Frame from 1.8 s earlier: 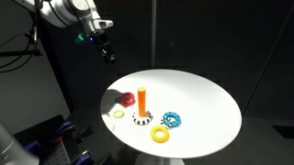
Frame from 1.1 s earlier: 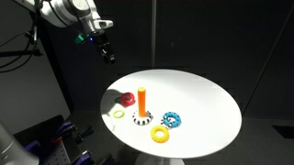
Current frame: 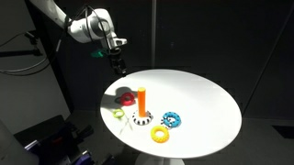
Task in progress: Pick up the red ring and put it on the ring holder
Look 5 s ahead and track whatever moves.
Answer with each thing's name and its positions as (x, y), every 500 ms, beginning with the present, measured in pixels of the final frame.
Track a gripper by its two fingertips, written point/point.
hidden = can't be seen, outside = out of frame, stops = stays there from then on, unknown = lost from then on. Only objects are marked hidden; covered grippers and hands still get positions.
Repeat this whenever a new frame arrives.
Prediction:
red ring: (128, 99) (128, 99) (128, 99) (128, 99) (128, 99) (128, 99) (128, 99) (128, 101) (129, 98) (130, 92) (130, 85)
gripper: (124, 77)/(118, 75) (128, 83)/(122, 81) (129, 86)/(125, 84) (130, 92)/(127, 89) (130, 94)/(128, 92) (130, 95)/(128, 93) (131, 96)/(129, 94) (131, 97)/(130, 97) (131, 97)/(130, 96) (132, 91)/(131, 91) (133, 81)/(133, 81)

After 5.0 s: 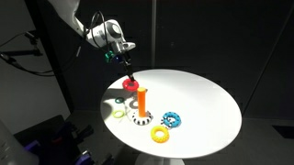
red ring: (130, 85) (132, 75) (133, 68) (134, 71) (135, 77) (138, 80) (141, 82) (142, 84) (142, 86) (142, 87) (141, 88)
gripper: (133, 81)/(133, 81) (135, 70)/(134, 71) (135, 64)/(134, 65) (136, 68)/(135, 69) (136, 74)/(136, 75) (140, 76)/(139, 77) (143, 77)/(142, 79) (144, 80)/(143, 81) (144, 81)/(143, 83) (143, 82)/(143, 84) (143, 84)/(142, 85)

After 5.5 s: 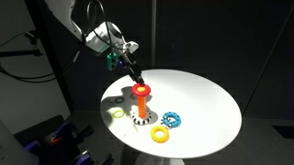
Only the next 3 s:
red ring: (141, 90) (141, 90) (141, 93) (142, 114) stops
gripper: (143, 83)/(141, 85) (142, 79)/(139, 84) (143, 75)/(140, 80) (141, 75)/(138, 76) (136, 79)/(133, 77) (130, 80)/(125, 76) (126, 79)/(120, 75)

